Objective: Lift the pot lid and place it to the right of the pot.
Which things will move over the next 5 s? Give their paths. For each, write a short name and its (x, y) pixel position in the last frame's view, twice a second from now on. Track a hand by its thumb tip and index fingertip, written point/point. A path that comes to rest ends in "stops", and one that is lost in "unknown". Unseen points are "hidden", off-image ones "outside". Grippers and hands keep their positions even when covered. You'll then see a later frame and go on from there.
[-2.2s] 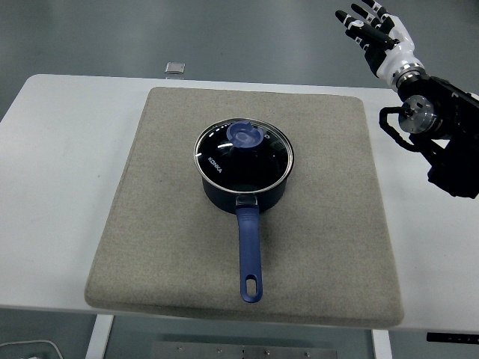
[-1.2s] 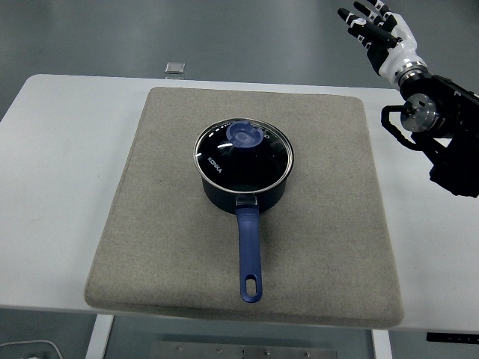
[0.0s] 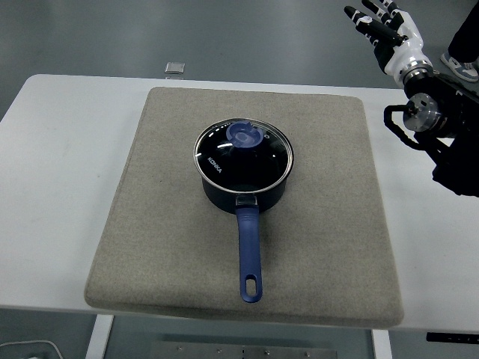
white and black robot hand: (346, 9)/(363, 2) (360, 5)/(377, 0) (341, 0)/(352, 0) outside (279, 27)/(227, 1) (256, 74)/(192, 22) (253, 108)/(194, 68) (253, 130)/(197, 94) (256, 142)/(201, 110) (263, 150)/(203, 125) (265, 150)/(205, 126)

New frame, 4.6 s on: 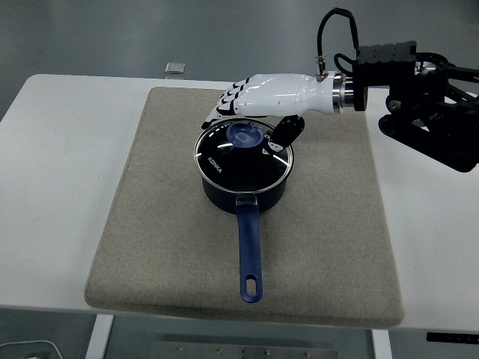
white and black robot hand: (264, 151)/(203, 127) (265, 150)/(205, 126) (265, 150)/(205, 126) (265, 147)/(206, 124) (263, 150)/(204, 129) (262, 152)/(203, 131) (264, 151)/(206, 129) (263, 153)/(213, 128) (262, 151)/(218, 131) (263, 152)/(222, 135) (265, 149)/(225, 134)

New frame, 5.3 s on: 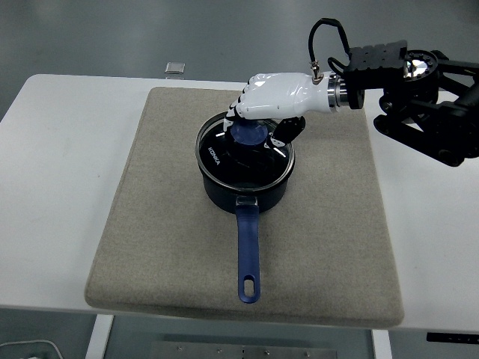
glass pot lid with blue knob: (245, 150) (244, 141) (270, 100) (311, 87) (335, 94) (341, 117) (339, 132) (335, 137) (331, 142) (326, 146) (324, 147)
white and black robot hand: (266, 145)/(225, 130) (265, 137)/(225, 122) (283, 98)/(253, 84) (321, 86)/(294, 72) (344, 94)/(319, 81) (348, 116)/(324, 103) (346, 131)/(322, 119) (342, 136)/(318, 124) (338, 141)/(314, 129) (334, 144)/(309, 130) (337, 143)/(305, 122)

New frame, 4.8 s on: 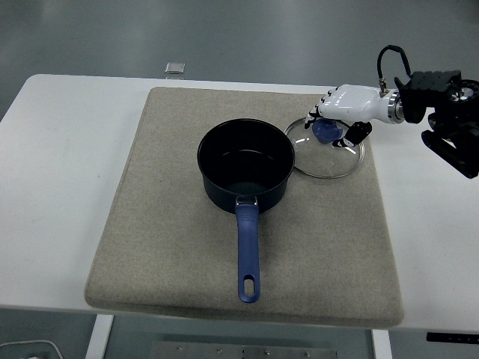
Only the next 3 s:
white and black robot hand: (334, 144)/(306, 127) (341, 142)/(302, 115) (332, 110)/(295, 75) (320, 61)/(292, 31) outside (341, 0)/(356, 0) (338, 5)/(355, 0)

